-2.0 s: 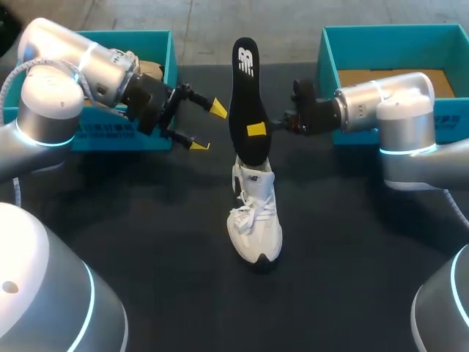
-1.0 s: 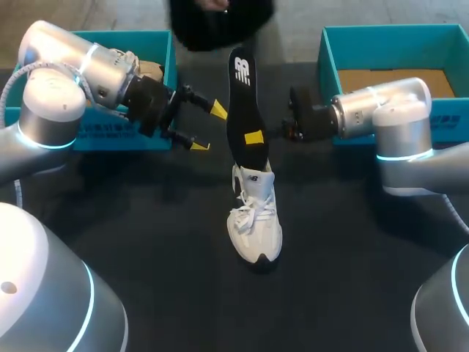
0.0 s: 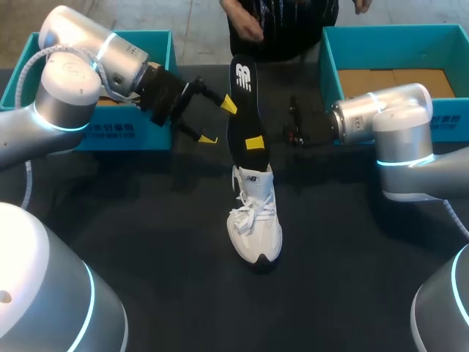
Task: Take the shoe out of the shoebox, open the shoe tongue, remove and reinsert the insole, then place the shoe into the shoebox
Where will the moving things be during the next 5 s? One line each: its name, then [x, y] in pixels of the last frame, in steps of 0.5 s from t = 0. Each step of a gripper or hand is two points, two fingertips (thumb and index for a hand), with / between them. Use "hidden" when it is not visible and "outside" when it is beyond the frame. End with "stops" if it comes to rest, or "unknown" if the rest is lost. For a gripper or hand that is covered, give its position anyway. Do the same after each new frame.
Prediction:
black insole: [246, 121] [246, 125] [245, 129] [246, 134] [248, 137] [249, 135] [250, 135] [250, 141] [250, 146] stops
hand on the left: [262, 34]/[260, 41] [256, 40]/[253, 49] [249, 46]/[246, 56] [247, 47]/[245, 58] [247, 46]/[244, 58] [246, 45]/[244, 57] [246, 46]/[244, 58] [247, 48]/[245, 59] stops
hand on the right: [357, 10]/[363, 12] [358, 15]/[364, 18] [359, 19]/[365, 23] [359, 21]/[366, 25] [359, 21]/[366, 25] [357, 21]/[364, 25] stops
robot's right gripper: [246, 145]/[246, 144] [245, 150]/[245, 150] [244, 155]/[244, 154] [247, 159]/[247, 159] [247, 163]/[247, 163] [248, 156]/[248, 153] [247, 148]/[247, 147] [248, 153]/[248, 152] [249, 165]/[250, 164] [248, 160]/[249, 158] [247, 156]/[247, 156]

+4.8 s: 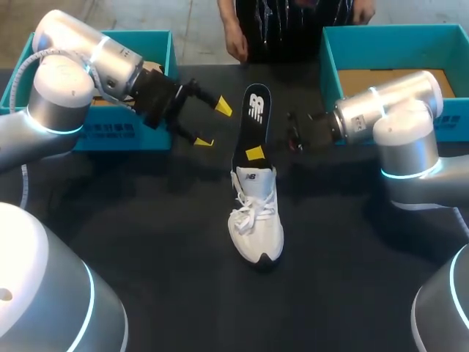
black insole: [252, 146] [252, 154] [253, 155] [254, 156] [254, 159] [254, 167] [256, 168] [256, 168] [254, 170] [252, 177] [254, 176]
hand on the left: [247, 50]/[245, 62] [248, 51]/[246, 62] [252, 43]/[247, 53] [256, 36]/[248, 44] [274, 19]/[265, 37] [280, 32]/[262, 59] [278, 42]/[266, 68] [257, 45]/[250, 65] [251, 45]/[245, 63] [254, 45]/[249, 61] [254, 45]/[250, 61]
hand on the right: [355, 20]/[361, 24] [355, 19]/[361, 24] [354, 19]/[360, 24] [353, 19]/[359, 24] [353, 19]/[359, 24] [355, 19]/[361, 25] [358, 22]/[364, 28] [360, 30]/[365, 38] [362, 36]/[367, 45] [364, 39]/[369, 49] [366, 40]/[370, 50]
robot's right gripper: [247, 156]/[248, 154] [247, 164]/[247, 163] [248, 168]/[249, 167] [248, 158]/[249, 156] [248, 157]/[248, 157] [247, 168]/[247, 168] [248, 164]/[249, 162] [253, 157]/[254, 155] [247, 153]/[247, 153] [245, 164]/[245, 163] [245, 159]/[246, 158]

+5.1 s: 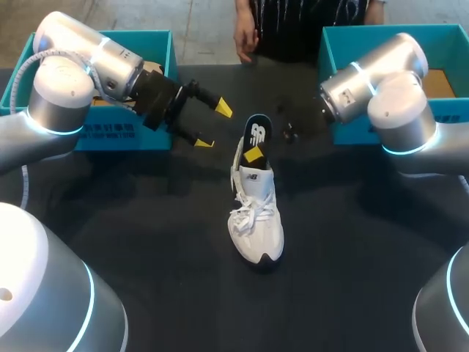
black insole: [254, 176] [256, 176] [253, 180] [252, 182] [253, 183] [255, 183] [256, 183] [255, 183] [254, 188] [253, 191] [255, 192]
hand on the left: [254, 45]/[250, 62] [254, 47]/[251, 64] [254, 51]/[252, 67] [253, 51]/[251, 68] [253, 51]/[251, 68] [253, 51]/[251, 68] [253, 52]/[253, 69] stops
hand on the right: [366, 40]/[370, 50] [367, 37]/[372, 48] [367, 34]/[372, 45] [365, 33]/[369, 43] [364, 32]/[368, 43] [363, 31]/[368, 41] stops
robot's right gripper: [246, 159]/[248, 157] [249, 159]/[249, 159] [247, 161]/[247, 161] [243, 168]/[243, 168] [243, 164]/[244, 164] [244, 164]/[246, 164] [250, 158]/[253, 157] [252, 154]/[253, 153] [248, 161]/[248, 161] stops

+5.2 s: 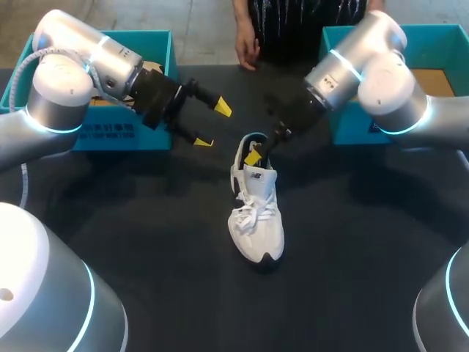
robot's right gripper: [248, 165]/[251, 164] [249, 166]/[249, 166] [248, 159]/[248, 159] [248, 156]/[251, 156] [249, 164]/[252, 165] [248, 171]/[251, 171] [251, 164]/[252, 164] [250, 168]/[252, 168] [250, 173]/[253, 174] stops

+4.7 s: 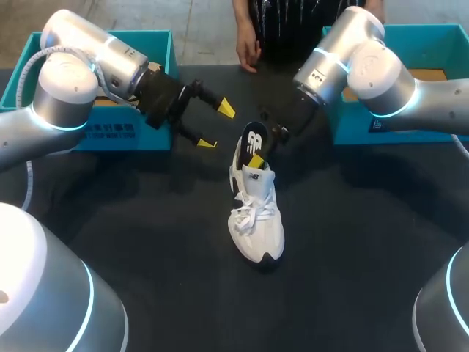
black insole: [255, 186] [254, 189] [253, 191] [254, 190] [253, 191] [253, 194] stops
hand on the right: [365, 25]/[371, 33] [364, 22]/[370, 29] [363, 22]/[369, 29] [363, 22]/[369, 29] [366, 22]/[372, 29] [364, 22]/[371, 28] [363, 20]/[370, 27] stops
robot's right gripper: [252, 171]/[252, 171] [249, 176]/[249, 176] [246, 179]/[247, 180] [246, 171]/[250, 171] [251, 164]/[254, 164] [252, 175]/[252, 175] [249, 175]/[251, 176] [246, 166]/[251, 166] [248, 160]/[253, 160] [251, 169]/[252, 170] [247, 177]/[248, 177]

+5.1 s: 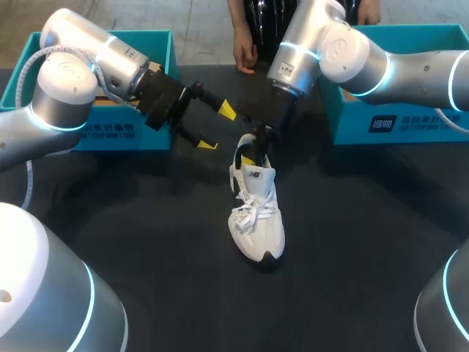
black insole: [254, 198] [254, 197] [254, 196] [254, 195] [254, 195] [254, 193] [254, 189] stops
hand on the left: [253, 57]/[254, 73] [253, 58]/[254, 73] [254, 58]/[254, 73] [255, 59]/[254, 73] [255, 60]/[254, 73] [256, 61]/[254, 73] [257, 61]/[254, 73] [257, 62]/[254, 73] stops
robot's right gripper: [246, 175]/[249, 176] [245, 170]/[251, 170] [244, 168]/[253, 168] [247, 161]/[256, 161] [250, 161]/[258, 161] [254, 160]/[255, 160] [256, 152]/[257, 152] [256, 149]/[257, 149] [254, 147]/[258, 147] [254, 158]/[259, 158] [254, 166]/[255, 166]

